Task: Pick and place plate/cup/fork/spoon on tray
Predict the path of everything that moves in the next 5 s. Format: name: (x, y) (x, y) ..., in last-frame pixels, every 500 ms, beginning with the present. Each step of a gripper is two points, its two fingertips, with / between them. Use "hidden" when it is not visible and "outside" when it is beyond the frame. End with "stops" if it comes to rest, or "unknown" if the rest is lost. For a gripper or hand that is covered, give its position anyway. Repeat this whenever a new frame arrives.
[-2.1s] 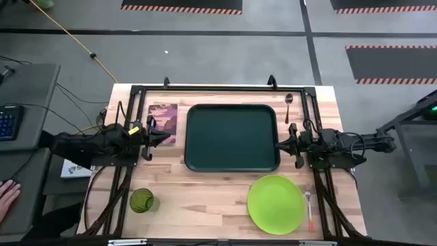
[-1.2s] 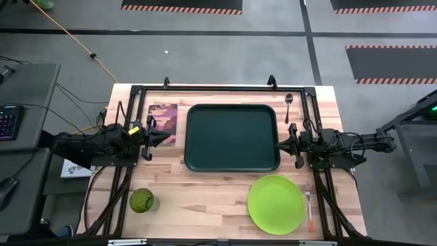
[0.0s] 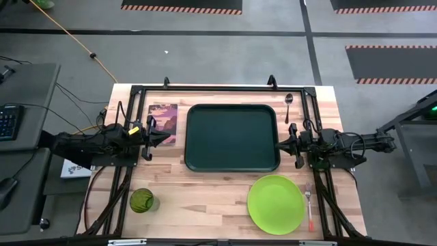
robot's right gripper: (275, 146)/(275, 146) (275, 146)/(275, 146) (275, 146)/(275, 146) (275, 146)/(275, 146) (275, 146)/(275, 146) (284, 133)/(284, 132) (279, 158)/(282, 153) (285, 178)/(288, 174) (287, 180)/(290, 176) stops

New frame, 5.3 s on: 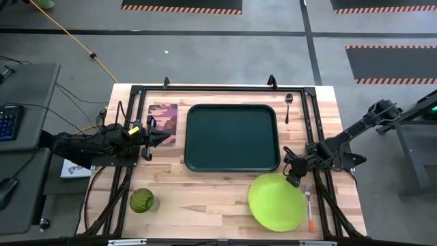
lime green plate: (277, 202) (268, 202) (258, 202) (255, 183) (255, 167) (255, 164) stops
robot's right gripper: (287, 181)/(288, 180) (282, 187)/(282, 187) (274, 183)/(274, 183) (261, 159)/(261, 159) (257, 138)/(257, 138) (257, 138)/(257, 138) (257, 136)/(257, 136) (264, 164)/(260, 159) (257, 191)/(256, 182) (251, 197)/(250, 188) (252, 190)/(252, 184)

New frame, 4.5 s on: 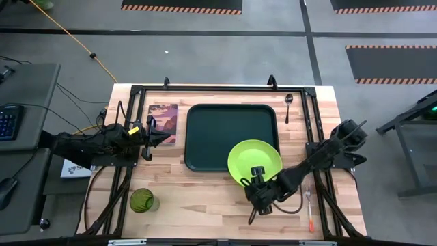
lime green plate: (255, 164) (253, 163) (245, 157) (237, 145) stops
robot's right gripper: (252, 196)/(250, 188) (253, 190)/(252, 184) (244, 182)/(244, 182) (237, 161)/(237, 161) stops

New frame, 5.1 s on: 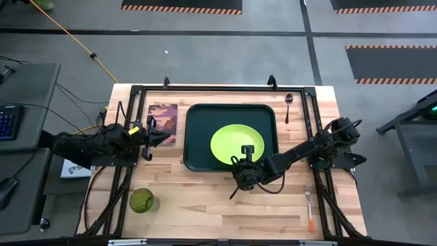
robot's right gripper: (236, 165)/(236, 165) (236, 165)/(236, 165) (236, 165)/(236, 164) (235, 168)/(235, 162) (258, 161)/(259, 158) (264, 162)/(264, 161) (262, 163)/(262, 163) (259, 168)/(259, 168) (257, 167)/(257, 167) (256, 166)/(256, 166) (250, 161)/(250, 161)

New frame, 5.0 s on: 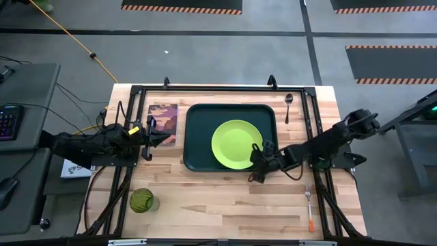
lime green plate: (237, 144) (237, 144) (237, 144) (237, 144) (235, 143) (233, 140) (231, 137) stops
robot's right gripper: (250, 161)/(250, 161) (241, 154)/(241, 154) (239, 145)/(239, 145) (236, 141)/(236, 141) (228, 148)/(228, 148) (224, 142)/(224, 142) (228, 137)/(228, 137) (230, 138)/(230, 138) (246, 131)/(246, 131) (274, 114)/(274, 114) (283, 109)/(290, 109)

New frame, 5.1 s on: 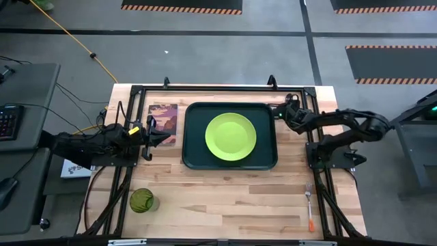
metal spoon: (288, 108) (288, 108) (288, 108) (284, 110) (271, 122) (265, 134) (265, 135) (266, 136) stops
robot's right gripper: (284, 108)/(292, 109) (285, 108)/(291, 109) (286, 110)/(286, 110) (287, 107)/(287, 107) (268, 125)/(268, 125) (264, 134)/(264, 134) (268, 134)/(268, 134) (267, 136)/(267, 136) (267, 137)/(268, 137) (265, 138)/(270, 137) (264, 140)/(270, 137)

